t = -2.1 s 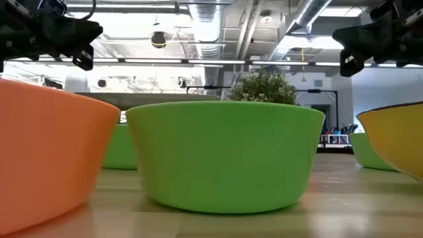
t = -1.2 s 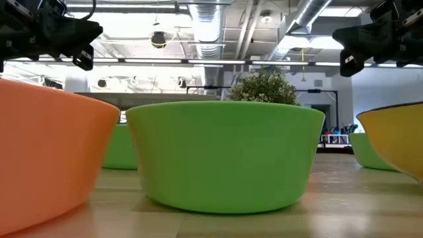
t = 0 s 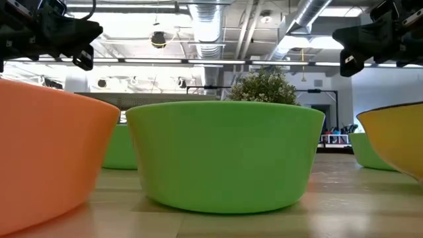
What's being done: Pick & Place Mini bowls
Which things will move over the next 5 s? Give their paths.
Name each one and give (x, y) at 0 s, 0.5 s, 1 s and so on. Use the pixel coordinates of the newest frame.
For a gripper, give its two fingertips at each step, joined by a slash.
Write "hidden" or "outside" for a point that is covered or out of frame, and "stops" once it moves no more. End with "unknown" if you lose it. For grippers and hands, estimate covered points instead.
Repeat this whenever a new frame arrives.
orange plastic bowl: hidden hidden hidden hidden hidden hidden hidden hidden hidden (93, 95) (105, 73)
robot's left gripper: (100, 30)/(98, 28) (100, 30)/(98, 28) (100, 30)/(98, 28) (100, 30)/(98, 28) (100, 24)/(98, 22) (117, 11)/(113, 5) (83, 70)/(75, 63) (59, 120)/(53, 117) (50, 139)/(43, 137) (60, 123)/(60, 123) (100, 63)/(100, 63)
robot's right gripper: (334, 34)/(332, 35) (334, 34)/(333, 35) (334, 34)/(333, 35) (333, 34)/(332, 35) (334, 33)/(333, 34) (336, 10)/(334, 12) outside (258, 6)/(253, 15) (249, 11)/(245, 20) stops

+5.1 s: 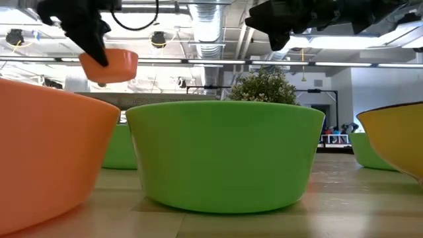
orange plastic bowl: (109, 65) (111, 78) (113, 88) (114, 88) stops
yellow bowl with dark rim: (411, 143) (411, 143) (411, 143) (411, 143) (411, 143) (411, 143) (411, 143) (411, 143) (411, 143) (409, 144) (393, 141)
robot's left gripper: (107, 65)/(107, 65) (109, 80)/(109, 80) (116, 87)/(116, 87) (119, 87)/(119, 88) (127, 75)/(127, 76) (124, 28)/(120, 22) (108, 27)/(99, 19) stops
robot's right gripper: (249, 12)/(245, 20) (249, 12)/(245, 20) (249, 11)/(245, 19) (249, 11)/(245, 19) (244, 13)/(240, 20) (205, 30)/(203, 37) outside/(190, 10) outside outside outside outside

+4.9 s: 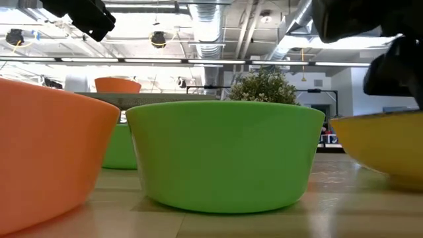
yellow bowl with dark rim: (399, 148) (370, 111) (259, 40) (189, 36) (170, 52) (164, 72) (164, 79) (163, 85) stops
orange plastic bowl: (30, 153) (23, 151) (8, 152) stops
green plastic bowl: (225, 156) (213, 155) (184, 155) stops
robot's left gripper: (111, 28)/(101, 20) (111, 25)/(102, 17) (104, 15)/(93, 5) outside outside outside stops
robot's right gripper: outside (409, 37)/(404, 43) outside (185, 32)/(185, 32) (173, 49)/(173, 49) (169, 74)/(169, 74) (167, 81)/(167, 81) (168, 85)/(168, 83) (168, 84)/(166, 79) (166, 62)/(164, 55) (191, 3)/outside

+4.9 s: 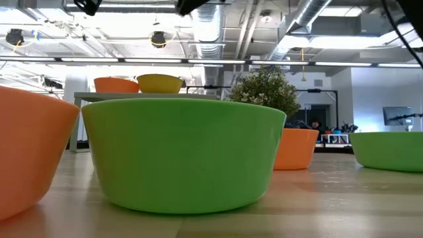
green plastic bowl: hidden hidden hidden hidden hidden hidden hidden hidden (188, 56) (201, 74) (205, 81)
robot's right gripper: (183, 15)/(181, 8) (235, 16)/(232, 19) (251, 51)/(245, 55) (208, 40)/(204, 46) (165, 80)/(160, 86) (163, 99)/(154, 104) (165, 137)/(160, 137) (168, 87)/(167, 87) (195, 35)/(195, 35) (202, 72)/(202, 72) (200, 72)/(200, 72)

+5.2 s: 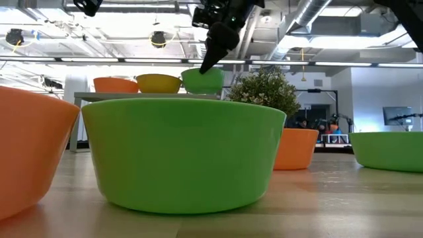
green plastic bowl: (203, 81) (205, 82) (204, 84) (202, 91) stops
orange plastic bowl: (8, 152) (8, 152) (8, 152) (8, 152) (8, 152) (8, 152) (8, 152) (8, 152) (4, 150) (5, 143) (43, 100)
green plastic bowl: (184, 155) (184, 155) (184, 155) (184, 155) (184, 155) (184, 155) (184, 155) (184, 155) (192, 155) (197, 155) (197, 155)
robot's left gripper: outside outside outside outside outside outside (83, 27)/(65, 9) (40, 74)/(11, 52) (17, 121)/outside (38, 103)/(5, 87) (39, 118)/(36, 116)
robot's right gripper: (200, 72)/(200, 72) (201, 73)/(201, 73) (202, 74)/(202, 74) (198, 85)/(198, 85) (199, 86)/(199, 86) (196, 81)/(197, 81) (198, 61)/(197, 58) (191, 6)/(192, 4) outside stops

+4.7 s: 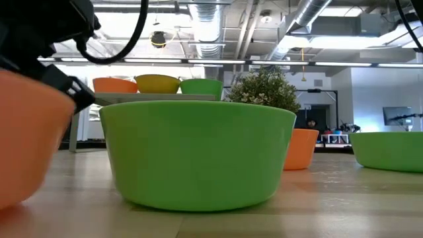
orange plastic bowl: (7, 139) (67, 75) (128, 11) (123, 39) (116, 65) (123, 82) (122, 83) stops
robot's left gripper: (32, 137)/outside (87, 64)/(87, 64) (125, 25)/(125, 25) (118, 50)/(118, 50) (100, 60)/(100, 60) (106, 77)/(106, 77) (107, 76)/(110, 76) (111, 58)/(115, 55) outside (142, 37)/(138, 31) (134, 34)/(129, 27)
robot's right gripper: outside (205, 1)/(204, 0) (234, 18)/(234, 18) (243, 1)/(242, 1) (242, 2)/(242, 2) (242, 1)/(242, 1) (242, 2)/(242, 2) outside (246, 21)/(246, 21) (242, 54)/(242, 54) (204, 54)/(204, 55)

